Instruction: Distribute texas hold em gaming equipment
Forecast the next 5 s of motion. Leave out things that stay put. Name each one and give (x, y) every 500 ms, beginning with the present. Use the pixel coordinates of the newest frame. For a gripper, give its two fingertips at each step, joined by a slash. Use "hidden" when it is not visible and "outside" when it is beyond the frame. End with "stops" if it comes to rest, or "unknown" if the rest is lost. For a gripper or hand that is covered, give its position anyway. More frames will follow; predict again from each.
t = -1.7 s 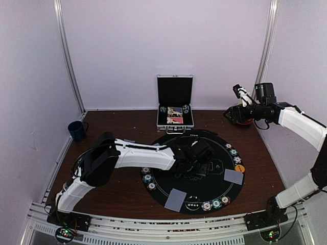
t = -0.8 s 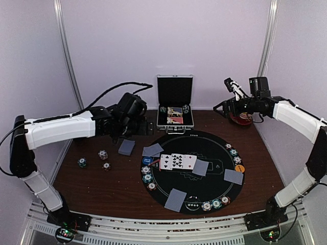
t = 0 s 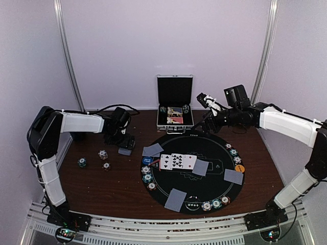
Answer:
deck of blue-backed cards: (127, 148) (127, 148) (127, 148) (127, 149) (128, 150) (134, 155) (137, 156) stops
left gripper: (131, 150)/(134, 138) (134, 152)/(137, 140) (135, 152)/(137, 140) (134, 154)/(137, 142) (133, 155)/(137, 143) (140, 157)/(145, 146) (142, 157)/(147, 147) (144, 157)/(149, 148) (143, 160)/(149, 151) (142, 163)/(149, 153) (143, 165)/(150, 154)
right gripper: (192, 129)/(204, 134) (192, 127)/(205, 133) (192, 127)/(205, 134) (178, 129)/(191, 134) (164, 130)/(177, 134) (164, 131)/(176, 135) (164, 133)/(177, 136) (165, 134)/(177, 138) (165, 136)/(177, 139) (165, 138)/(177, 141) (165, 139)/(176, 142)

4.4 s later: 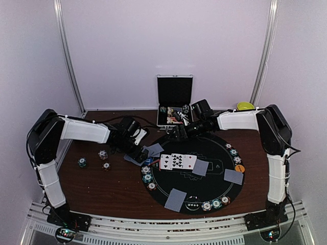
left gripper: (142, 163)/(148, 153) (142, 164)/(149, 154) (143, 165)/(150, 154) (142, 165)/(149, 154) (141, 164)/(148, 153) (141, 163)/(148, 153) (141, 163)/(148, 152) (141, 163)/(149, 152) (141, 162)/(148, 152) (137, 163)/(144, 152) (133, 163)/(140, 153)
right gripper: (166, 138)/(177, 141) (165, 138)/(176, 142) (164, 139)/(176, 143) (164, 140)/(175, 143) (163, 140)/(175, 143) (163, 141)/(174, 144) (163, 142)/(174, 145) (162, 143)/(173, 146) stops

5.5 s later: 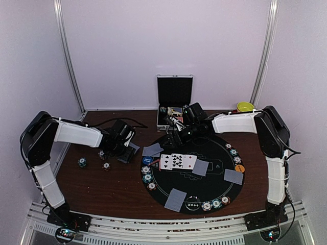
left gripper: (128, 162)/(135, 151) (129, 161)/(136, 149) (130, 160)/(137, 148) (130, 160)/(137, 148) (131, 159)/(136, 148) (131, 160)/(136, 148) (130, 162)/(136, 150) (131, 165)/(137, 152) (132, 166)/(138, 153) stops
right gripper: (160, 145)/(172, 148) (160, 146)/(171, 149) (160, 147)/(171, 149) (158, 145)/(169, 147) (155, 142)/(166, 144) (153, 139)/(163, 142) (149, 139)/(159, 142) (145, 140)/(155, 142) (142, 144)/(153, 146) (139, 148)/(150, 149) (138, 149)/(149, 150)

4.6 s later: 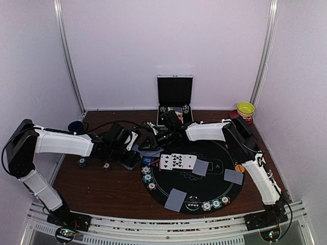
deck of blue-backed cards: (132, 157) (132, 158) (132, 158) (133, 159) (133, 160) (132, 161) (132, 162) (131, 163) (130, 165) stops
left gripper: (133, 167)/(140, 155) (133, 168)/(140, 155) (133, 168)/(140, 156) (134, 169)/(140, 156) (134, 170)/(141, 157) (133, 171)/(140, 158) (131, 173)/(138, 160) (130, 174)/(138, 162) (130, 176)/(137, 164) stops

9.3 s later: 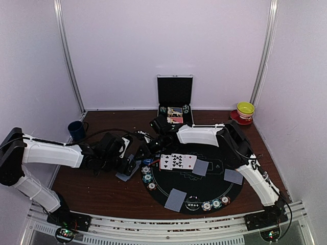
left gripper: (129, 176)/(136, 163) (128, 178)/(134, 165) (128, 180)/(131, 166) (127, 182)/(129, 168) (127, 184)/(128, 170) (133, 182)/(131, 168) (133, 182)/(132, 168) (134, 183)/(132, 169) (135, 182)/(133, 169) (137, 181)/(134, 168) (137, 180)/(135, 167)
right gripper: (133, 160)/(142, 159) (133, 160)/(141, 160) (132, 160)/(141, 160) (131, 160)/(140, 161) (130, 160)/(140, 161) (129, 161)/(139, 162) (129, 162)/(139, 163) (129, 163)/(139, 164) (128, 164)/(139, 165) stops

